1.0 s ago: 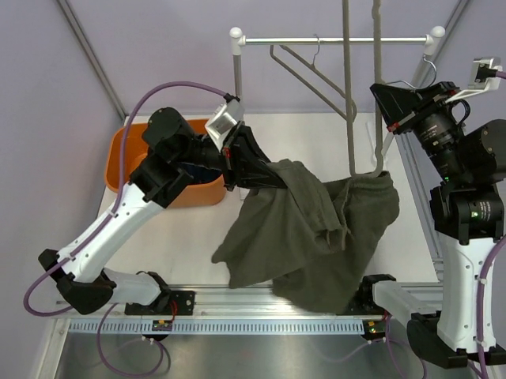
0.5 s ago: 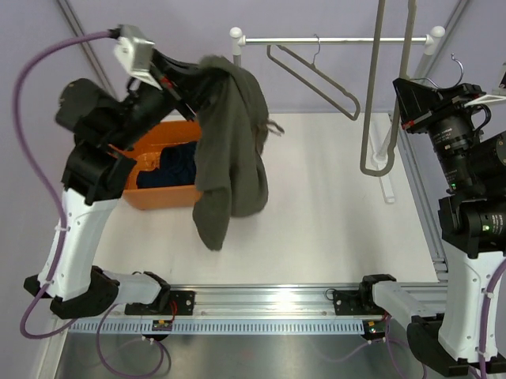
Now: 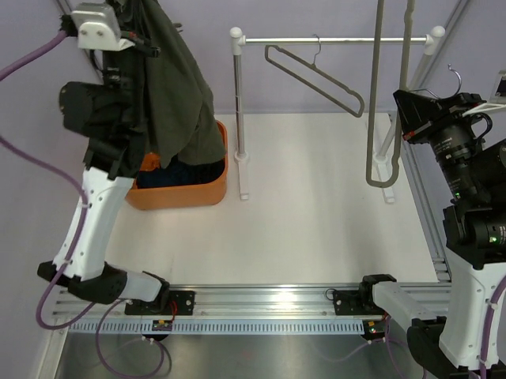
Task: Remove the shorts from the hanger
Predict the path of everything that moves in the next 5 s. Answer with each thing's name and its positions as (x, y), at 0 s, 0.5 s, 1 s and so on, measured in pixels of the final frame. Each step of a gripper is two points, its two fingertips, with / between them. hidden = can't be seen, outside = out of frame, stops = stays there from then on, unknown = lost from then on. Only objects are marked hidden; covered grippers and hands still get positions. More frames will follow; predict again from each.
olive green shorts: (176, 88) (182, 128) (183, 140) (183, 151) (178, 153) (176, 159) stops
gray clothes hanger: (391, 88) (383, 106) (391, 134) (402, 147) (394, 134) (377, 119) (375, 110) (372, 98) (367, 75) (362, 69) (368, 73)
robot's left gripper: outside (155, 50)/(155, 50) (150, 99)/(165, 92) (145, 118)/(172, 104) (124, 111)/(153, 94) (123, 113)/(152, 95) (124, 115)/(153, 98) (121, 115)/(150, 99) (121, 117)/(151, 101) stops
robot's right gripper: (398, 91)/(400, 91) (388, 105)/(389, 105) (393, 134)/(394, 134) (411, 136)/(412, 137) (399, 120)/(400, 120) (374, 113)/(376, 113) (377, 125)/(379, 125) (374, 86)/(375, 86) (369, 63)/(371, 63) (362, 61)/(364, 61) (360, 68)/(373, 70)

